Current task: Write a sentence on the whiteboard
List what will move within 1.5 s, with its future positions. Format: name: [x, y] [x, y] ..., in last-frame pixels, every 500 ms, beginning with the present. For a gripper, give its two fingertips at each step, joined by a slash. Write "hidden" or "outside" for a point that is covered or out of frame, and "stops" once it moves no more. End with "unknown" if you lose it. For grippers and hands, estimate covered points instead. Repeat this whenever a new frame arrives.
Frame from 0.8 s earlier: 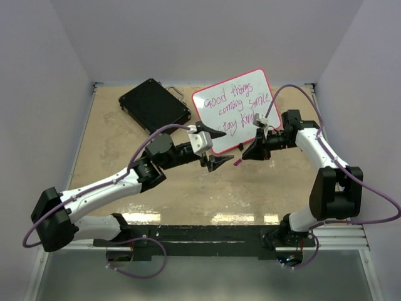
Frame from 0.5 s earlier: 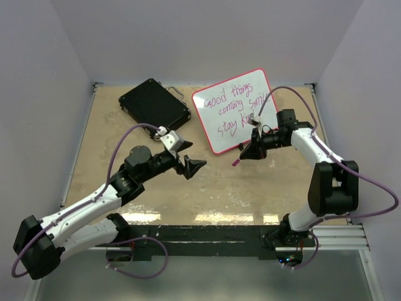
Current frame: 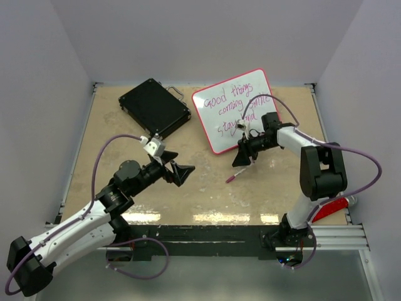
white marker with magenta cap: [239, 173] [247, 184] stops
robot's left gripper: [178, 154]/[194, 166] [161, 135]/[181, 141] [137, 105]/[157, 111] [130, 106]/[151, 112]
robot's right gripper: [233, 165]/[236, 158] [254, 140]/[265, 127] [281, 110]/[309, 94] [300, 96]/[332, 95]

